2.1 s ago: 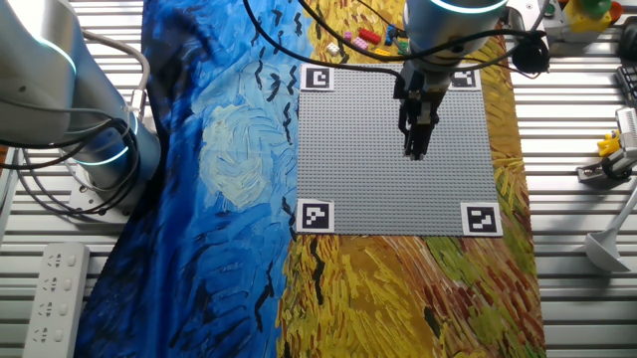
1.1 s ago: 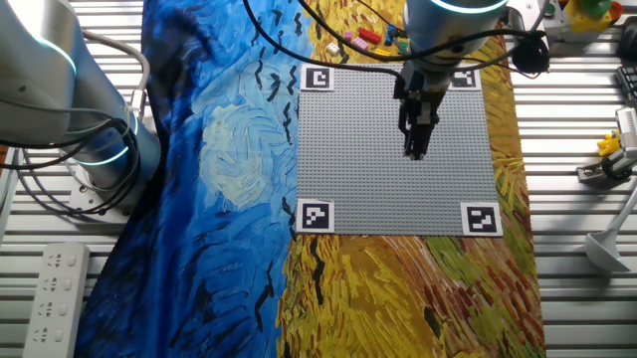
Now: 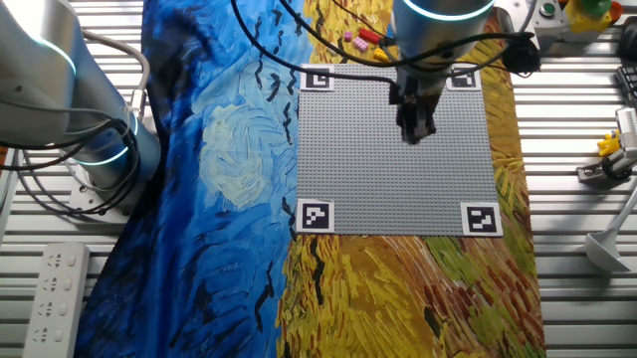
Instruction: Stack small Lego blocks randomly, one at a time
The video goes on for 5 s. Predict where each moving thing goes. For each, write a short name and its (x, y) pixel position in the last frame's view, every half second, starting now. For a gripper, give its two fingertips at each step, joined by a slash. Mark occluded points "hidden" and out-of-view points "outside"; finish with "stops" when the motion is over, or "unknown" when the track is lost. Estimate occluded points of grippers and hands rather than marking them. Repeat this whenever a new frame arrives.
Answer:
gripper: (405, 119)/(409, 138) (406, 129)/(406, 129) (405, 129)/(405, 129) (399, 130)/(399, 130) (412, 135)/(412, 135) (429, 142)/(429, 142) (427, 143)/(427, 143) (428, 143)/(428, 143) (433, 124)/(433, 124) (432, 94)/(432, 94) (430, 95)/(430, 95)

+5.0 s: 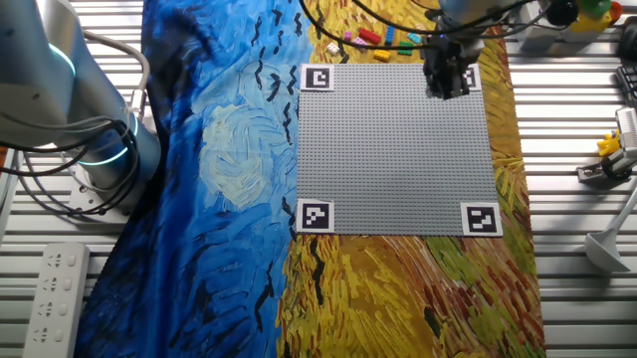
gripper: (430, 95)/(430, 95) (423, 74)/(423, 74) (421, 66)/(421, 66) (423, 65)/(423, 65) (434, 50)/(434, 50) (434, 48)/(434, 48) (436, 47)/(436, 47) (433, 43)/(436, 51) (434, 42)/(437, 50) stops

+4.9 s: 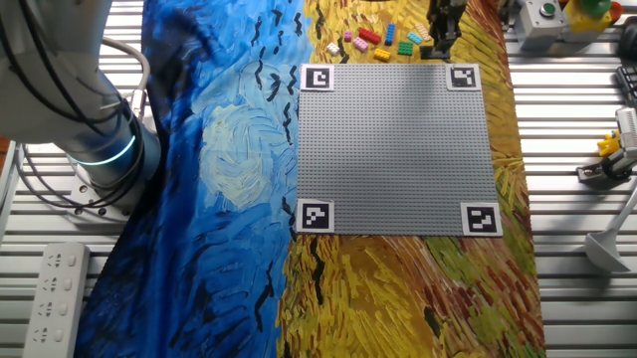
gripper: (431, 38)/(435, 53) (431, 38)/(435, 52) (431, 42)/(433, 57) (431, 45)/(433, 60) (432, 46)/(434, 60) (433, 48)/(435, 57) (435, 47)/(437, 56) (436, 50)/(436, 51) (439, 47)/(440, 50) (438, 42)/(441, 55) (437, 41)/(441, 55)

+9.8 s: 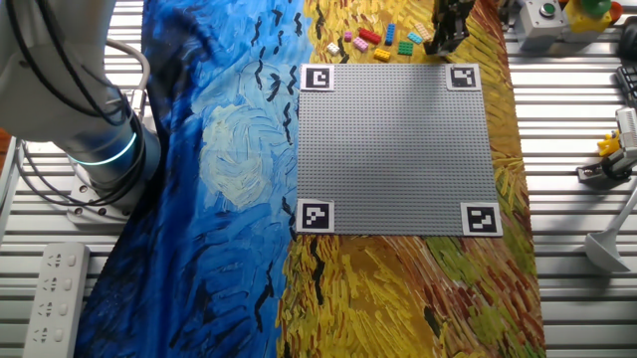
black Lego brick: (439, 47) (436, 51) (433, 56) (431, 65) (429, 73) (426, 76) stops
gripper: (437, 44)/(440, 54) (432, 54)/(436, 64) (433, 53)/(438, 63) (432, 61)/(436, 71) (425, 74)/(428, 85) stops

